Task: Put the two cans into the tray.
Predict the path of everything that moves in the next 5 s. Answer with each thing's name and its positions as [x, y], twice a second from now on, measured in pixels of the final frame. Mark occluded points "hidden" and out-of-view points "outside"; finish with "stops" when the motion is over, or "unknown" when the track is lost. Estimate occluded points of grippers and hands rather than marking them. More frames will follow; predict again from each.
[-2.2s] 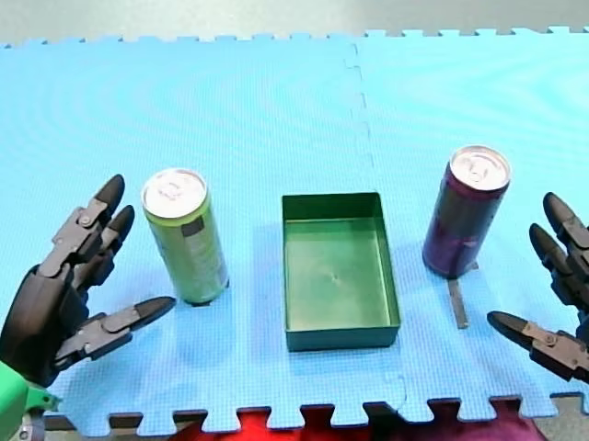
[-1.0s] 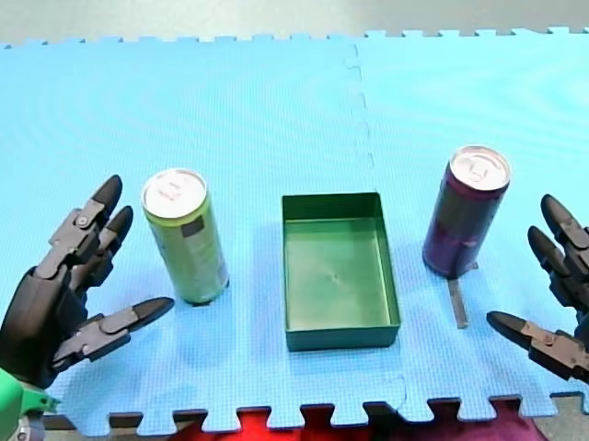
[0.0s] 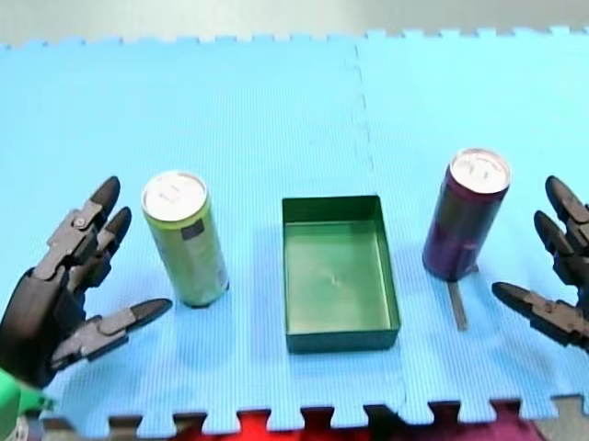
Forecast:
robot's right hand: [514, 245] [514, 243] [500, 240] [496, 240] [491, 236] [483, 231] [475, 222] [467, 215] [459, 213] [452, 210] [450, 209]

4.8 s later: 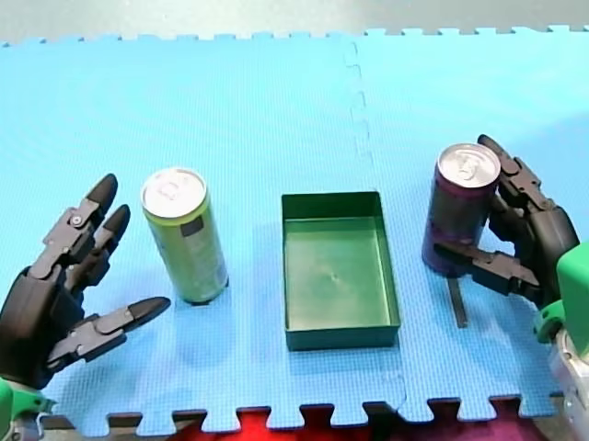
purple can: [460, 209] [463, 209] [466, 209] [464, 208] [463, 207] [463, 206] [465, 206] [468, 202] [468, 181] [462, 140] [444, 129]
robot's right hand: [449, 209] [453, 208] [457, 206] [454, 201] [452, 200] [444, 203] [446, 202] [448, 203] [447, 176] [442, 141] [425, 129]

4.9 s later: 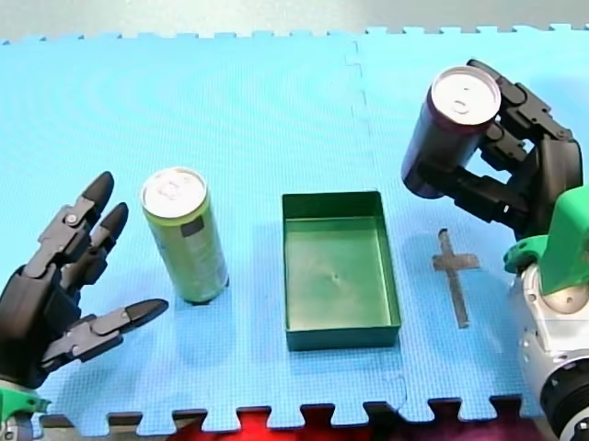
purple can: [450, 131] [421, 122] [395, 127] [376, 142] [366, 158] [357, 174] [349, 179] [346, 187] [347, 189] [349, 188] [352, 190]
robot's left hand: [137, 263] [140, 260] [138, 260] [138, 261] [138, 263] [137, 265] [137, 269] [135, 272] [127, 272] [121, 274] [118, 274]
robot's right hand: [428, 132] [399, 124] [372, 131] [354, 146] [344, 166] [335, 175] [327, 180] [323, 190] [323, 190] [327, 189] [330, 191]

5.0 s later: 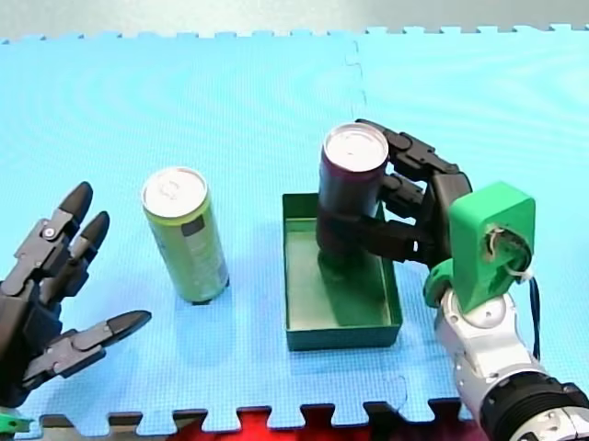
purple can: [352, 189] [353, 198] [356, 206] [358, 211] [359, 212] [356, 212] stops
robot's left hand: [119, 274] [116, 278] [116, 280] [118, 283] [121, 285] [122, 289] [121, 287] [120, 285] [122, 284] stops
robot's right hand: [330, 190] [333, 196] [336, 205] [340, 210] [341, 211] [339, 213] [354, 217] [357, 214] [374, 211] [417, 204] [452, 204]

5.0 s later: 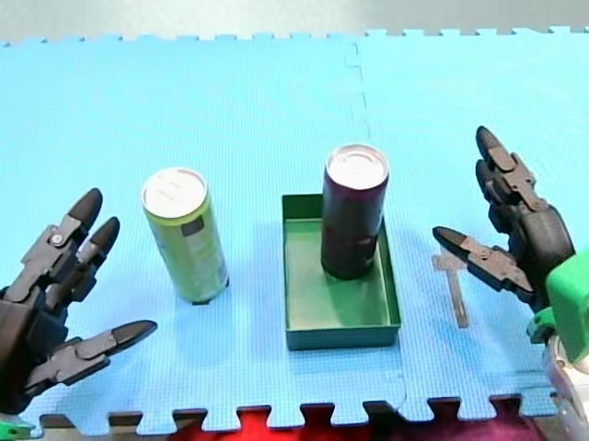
robot's left hand: [126, 283] [127, 284] [125, 283] [134, 270] [135, 240] [134, 240] [147, 254] [161, 260] [172, 253] [177, 256] [181, 256]
robot's right hand: [452, 204] [461, 215] [461, 222] [449, 227] [446, 228] [451, 226] [455, 225] [458, 224] [458, 224] stops

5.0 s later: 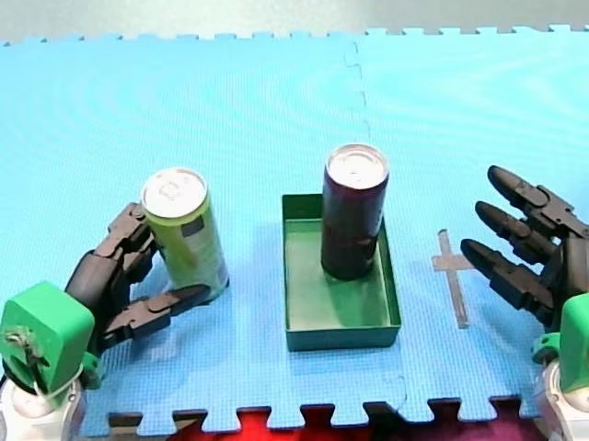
light green can: [186, 236] [190, 232] [193, 229] [194, 229] [193, 228] [192, 226] [191, 225] [192, 223] [192, 222] [192, 221] [189, 209]
robot's left hand: [182, 256] [187, 251] [191, 239] [194, 233] [191, 229] [192, 226] [195, 222] [200, 222] [220, 222] [216, 219] [212, 214]

